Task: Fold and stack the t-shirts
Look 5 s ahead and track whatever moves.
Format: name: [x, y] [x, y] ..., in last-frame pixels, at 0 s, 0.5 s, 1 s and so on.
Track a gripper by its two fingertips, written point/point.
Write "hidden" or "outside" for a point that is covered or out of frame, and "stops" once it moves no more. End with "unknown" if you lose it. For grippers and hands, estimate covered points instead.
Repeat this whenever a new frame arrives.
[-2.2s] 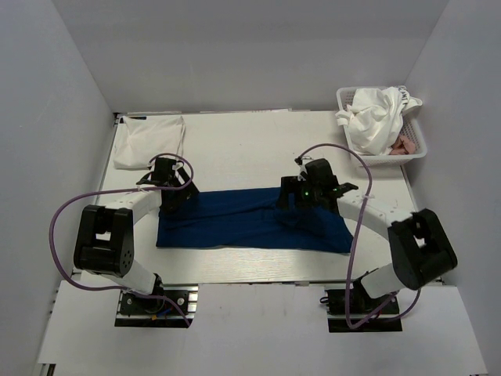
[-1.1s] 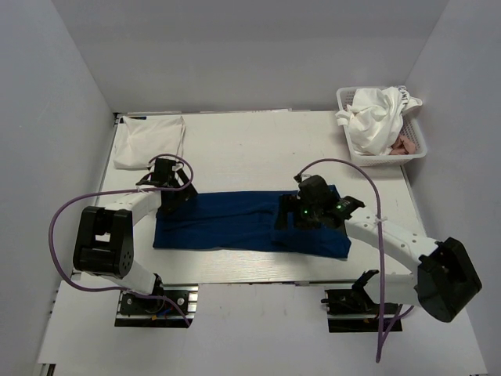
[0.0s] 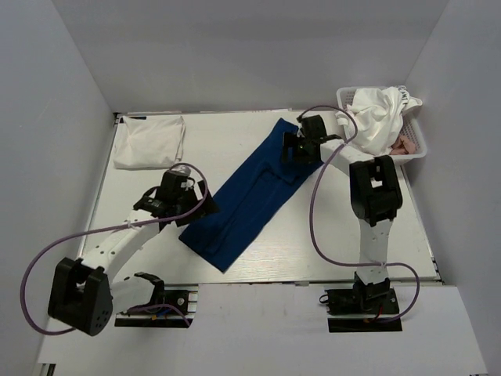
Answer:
blue t-shirt with cartoon print: [250, 194] [254, 195] [262, 195] [267, 193] [267, 193] [267, 193] [267, 194] [267, 195] [267, 184] [266, 172] [266, 169]
robot's left gripper: [198, 220]/[219, 211] [215, 241]/[239, 242] [266, 269]/[288, 282] [239, 266]/[264, 276] [228, 262]/[253, 267] [242, 269]/[246, 269] [242, 269]/[242, 269] [244, 267]/[244, 267] [248, 232]/[248, 232] [244, 187]/[244, 187] [241, 176]/[241, 176]
robot's right gripper: [281, 160]/[301, 161] [279, 167]/[299, 168] [262, 146]/[279, 147] [277, 143]/[298, 142] [289, 234]/[310, 237] [285, 259]/[305, 261] [296, 267]/[296, 267] [300, 271]/[300, 271] [289, 234]/[289, 234] [289, 191]/[289, 191] [287, 177]/[287, 177]

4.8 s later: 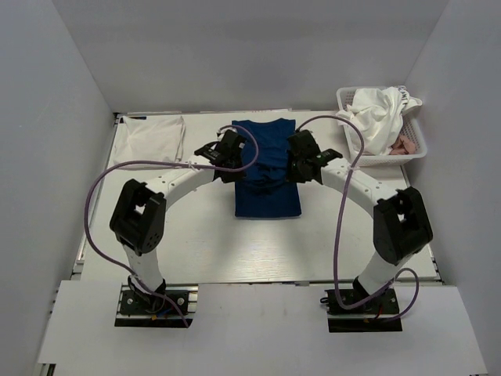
blue t-shirt with cartoon print: [266, 169] [266, 168] [266, 168] [265, 170] [261, 178] [261, 181] [261, 176] [259, 175] [257, 170] stops
robot's left gripper: [240, 179]/[240, 179] [231, 177]/[252, 172] [219, 184]/[242, 180] [232, 209]/[243, 207] [241, 217]/[241, 217] [242, 212]/[242, 212] [237, 180]/[237, 180] [229, 162]/[229, 162] [228, 153]/[228, 153] [210, 155]/[232, 149] [238, 153]/[257, 152]
robot's right gripper: [289, 179]/[289, 179] [276, 174]/[296, 178] [278, 187]/[299, 190] [286, 209]/[304, 214] [293, 217]/[293, 217] [302, 210]/[302, 210] [296, 179]/[296, 179] [288, 155]/[288, 155] [284, 144]/[284, 144] [273, 147]/[291, 151] [261, 145]/[277, 149]

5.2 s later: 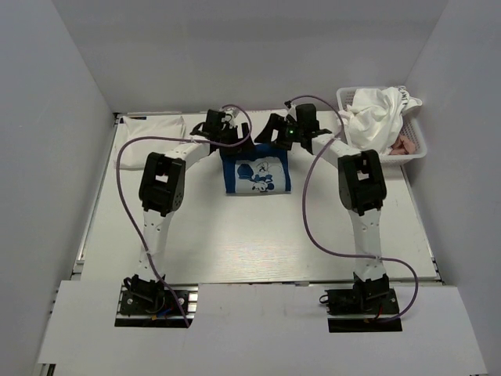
blue t-shirt with cartoon print: [256, 168] [253, 164] [252, 164] [252, 164] [254, 162] [240, 160] [206, 151] [181, 139] [171, 123] [168, 122] [162, 131]
robot's left gripper: [238, 153]/[255, 150] [232, 147]/[248, 142] [214, 139]/[234, 135] [214, 170]/[231, 166] [233, 164]/[233, 164] [213, 157]/[213, 157] [185, 136]/[185, 136] [162, 120]/[162, 120] [153, 100]/[153, 100] [152, 108]/[152, 108] [130, 118]/[130, 118]
robot's right gripper: [256, 141]/[270, 145] [259, 136]/[272, 142] [270, 129]/[286, 132] [279, 148]/[296, 149] [282, 164]/[300, 164] [290, 172]/[309, 172] [290, 182]/[309, 183] [292, 188]/[310, 190] stops

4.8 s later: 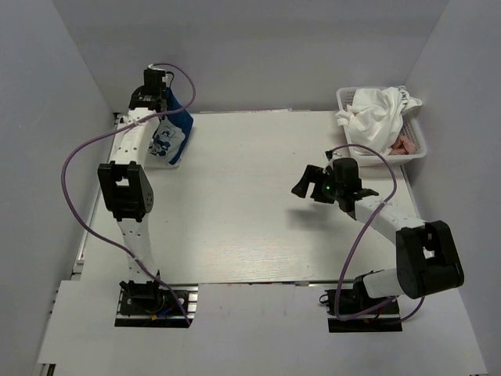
blue t-shirt with cartoon print: [167, 128] [156, 134] [148, 136] [143, 136] [141, 136] [140, 136] [141, 136] [150, 138] [158, 139] stops
folded white t-shirt: [149, 143] [149, 143] [149, 143] [149, 143] [149, 143] [149, 143] [149, 143] [158, 143] [165, 142] stops
robot's left gripper: [145, 116]/[145, 116] [124, 123]/[124, 123] [107, 131]/[131, 129] [143, 132]/[166, 133] [162, 134]/[176, 137] [159, 138]/[170, 140] [165, 145]/[165, 145] [174, 134]/[174, 134] [189, 146]/[189, 146] [180, 142]/[202, 143] [156, 127]/[180, 120]

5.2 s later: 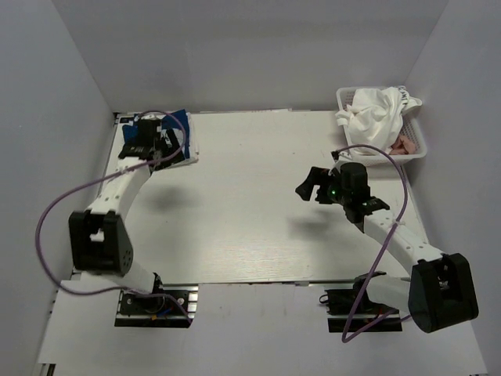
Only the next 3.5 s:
blue t-shirt with cartoon print: [157, 139] [157, 139] [157, 139] [154, 136] [149, 132] [144, 129] stops
folded white t-shirt: [164, 142] [164, 142] [164, 142] [160, 140] [154, 137] [149, 134] stops
robot's left gripper: [155, 166]/[179, 157] [145, 158]/[169, 146] [151, 140]/[173, 131] [145, 150]/[167, 148] [134, 141]/[156, 140] [132, 141]/[154, 139] [121, 107]/[146, 97] [155, 173]/[174, 162]
robot's right gripper: [297, 189]/[317, 191] [300, 188]/[319, 190] [299, 193]/[319, 194] [298, 197]/[319, 199] [296, 195]/[316, 198] [290, 195]/[309, 197] [296, 189]/[315, 188] [304, 198]/[323, 200]

